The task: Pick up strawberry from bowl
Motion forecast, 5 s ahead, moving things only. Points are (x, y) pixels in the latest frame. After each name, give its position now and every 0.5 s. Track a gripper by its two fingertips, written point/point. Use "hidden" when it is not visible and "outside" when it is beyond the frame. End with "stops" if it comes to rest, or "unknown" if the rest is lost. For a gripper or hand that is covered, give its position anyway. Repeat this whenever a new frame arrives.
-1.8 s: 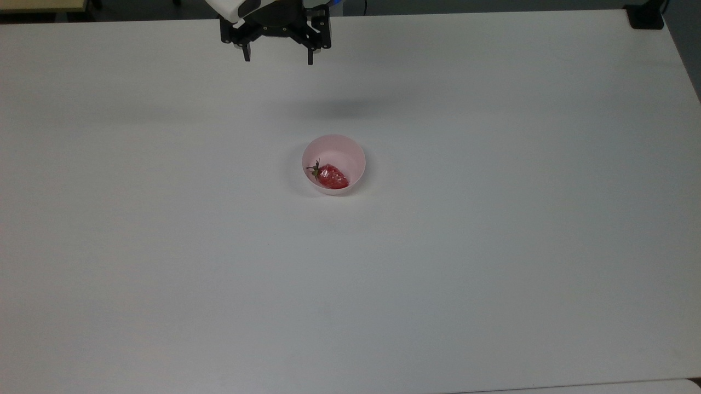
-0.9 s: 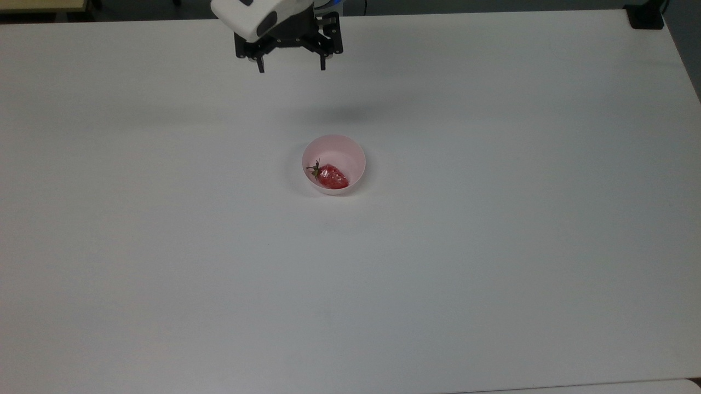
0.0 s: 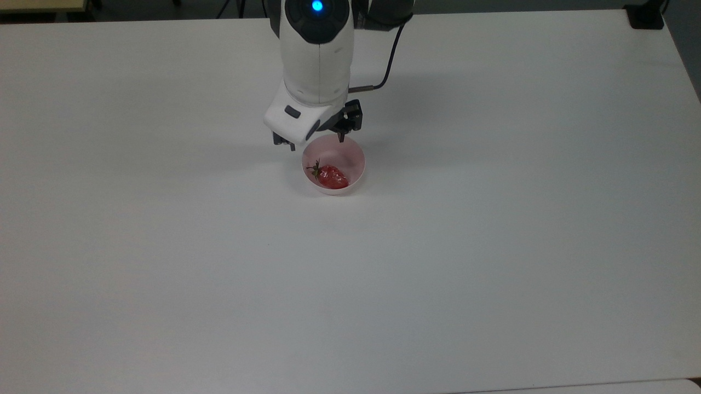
red strawberry: (330, 176) (330, 176) (333, 176) (336, 176) (339, 177) (341, 181) (340, 185) stops
pink bowl: (334, 164) (334, 164) (334, 164) (334, 164) (336, 166) (340, 172) (340, 172) (340, 172) (340, 172) (341, 172) (345, 174)
gripper: (296, 146)/(340, 138) (306, 159)/(345, 151) (318, 169)/(353, 163) (323, 171)/(355, 165) (326, 171)/(350, 167) (328, 173)/(352, 169) (306, 170)/(333, 167) (304, 169)/(331, 167) (321, 167)/(348, 167) (320, 177)/(354, 179) (329, 181)/(365, 184)

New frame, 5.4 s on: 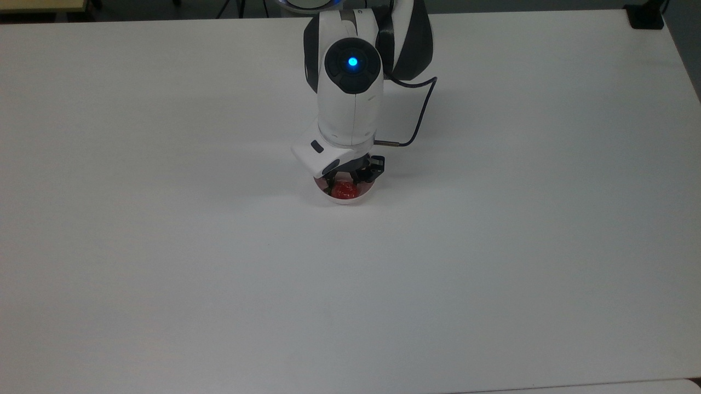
red strawberry: (342, 189) (342, 193) (342, 195) (342, 195) (342, 197) (341, 197) (342, 195) (344, 193) (343, 195) (345, 197) (329, 198)
pink bowl: (345, 174) (346, 179) (346, 182) (346, 183) (346, 185) (346, 185) (346, 185) (345, 185) (345, 186) stops
gripper: (335, 183)/(357, 185) (335, 185)/(355, 187) (334, 186)/(354, 188) (335, 186)/(353, 188) (336, 187)/(352, 188) (328, 186)/(362, 186) (321, 185)/(367, 184) (323, 188)/(364, 185) (332, 190)/(354, 188) stops

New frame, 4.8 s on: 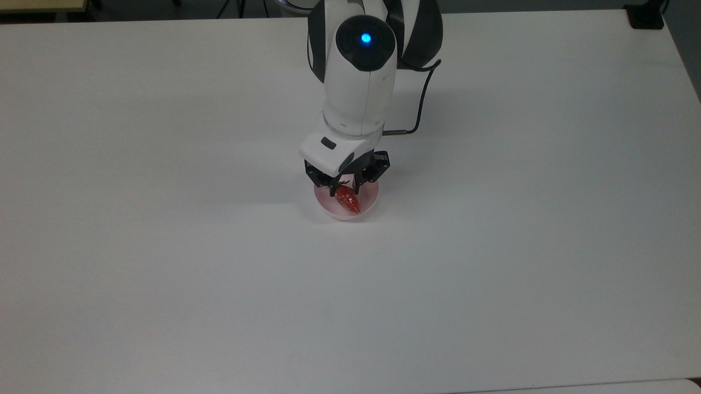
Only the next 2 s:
red strawberry: (346, 198) (295, 199) (217, 216) (220, 213) (222, 211)
gripper: (335, 192)/(356, 190) (289, 192)/(312, 192) (203, 193)/(227, 194) (190, 193)/(238, 194) (198, 112)/(255, 113)

